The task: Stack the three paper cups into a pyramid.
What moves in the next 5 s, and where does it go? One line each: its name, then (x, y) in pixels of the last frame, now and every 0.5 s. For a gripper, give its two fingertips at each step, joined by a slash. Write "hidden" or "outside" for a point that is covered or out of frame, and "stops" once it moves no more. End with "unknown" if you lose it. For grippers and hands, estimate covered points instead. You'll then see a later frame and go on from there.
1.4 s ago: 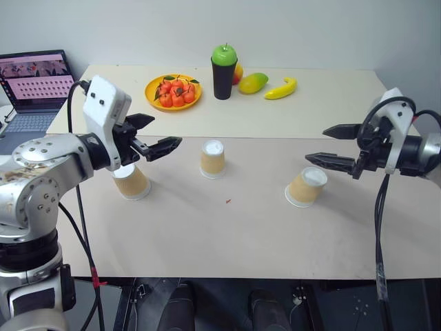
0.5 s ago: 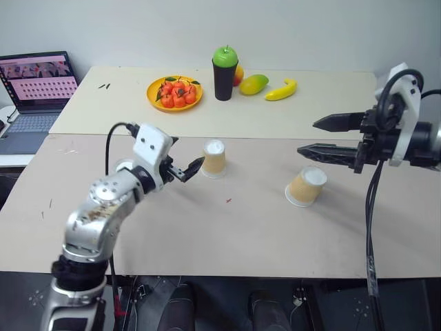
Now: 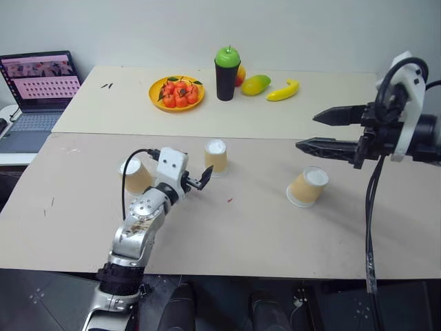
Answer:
brown paper cup: (214, 159) (215, 158) (216, 157) (233, 158) (259, 189) (258, 195) stops
brown paper cup: (136, 177) (140, 173) (143, 168) (144, 166) stops
left gripper: (214, 165)/(187, 154) (221, 158)/(196, 149) (227, 152)/(205, 144) (249, 155)/(226, 145) (279, 188)/(257, 170) (287, 178)/(266, 158) (248, 118)/(225, 93) (197, 97)/(164, 79) (167, 129)/(131, 123) (149, 162)/(115, 160) (150, 162)/(119, 160)
right gripper: (296, 145)/(312, 119) (300, 140)/(319, 113) (305, 135)/(327, 106) (307, 132)/(330, 103) (307, 130)/(332, 101) (308, 131)/(334, 102) (305, 133)/(329, 103) (299, 143)/(313, 113) (292, 150)/(300, 122) (290, 149)/(297, 122) (290, 145)/(300, 116)

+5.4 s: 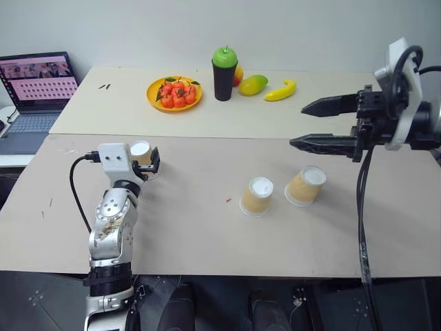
brown paper cup: (143, 161) (146, 155) (169, 159) (207, 180) (218, 195) (222, 195) (221, 197) (220, 198) (220, 198) (220, 198) (225, 198)
left gripper: (156, 146)/(127, 145) (154, 141)/(129, 140) (175, 148)/(156, 141) (216, 174)/(203, 157) (227, 192)/(218, 173) (232, 188)/(224, 168) (237, 166)/(224, 144) (242, 144)/(225, 120) (199, 175)/(183, 153) (193, 199)/(180, 177) (209, 202)/(197, 178)
right gripper: (289, 142)/(300, 112) (291, 141)/(303, 111) (293, 142)/(306, 112) (297, 142)/(312, 113) (302, 141)/(321, 111) (308, 141)/(329, 110) (311, 140)/(333, 110) (315, 139)/(336, 109) (301, 143)/(319, 113) (296, 143)/(313, 114) (306, 144)/(325, 113)

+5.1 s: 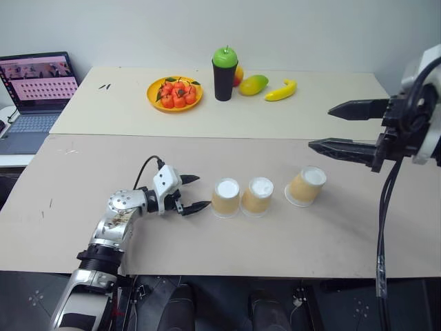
brown paper cup: (305, 187) (305, 187) (305, 187) (303, 185) (300, 183) (297, 181) (310, 153) (281, 145) (255, 160) (251, 169) (251, 170)
left gripper: (212, 202)/(200, 178) (214, 203)/(203, 178) (217, 145)/(203, 118) (217, 155)/(204, 127) (218, 165)/(206, 137) (217, 174)/(205, 146) (219, 174)/(207, 146) (224, 178)/(213, 149) stops
right gripper: (308, 144)/(327, 113) (309, 148)/(328, 117) (321, 179)/(340, 157) (309, 179)/(330, 160) (297, 180)/(319, 162) (288, 178)/(307, 163) (299, 150)/(320, 132) (270, 142)/(290, 119) (244, 157)/(261, 134) (239, 165)/(256, 143) (237, 168)/(254, 144)

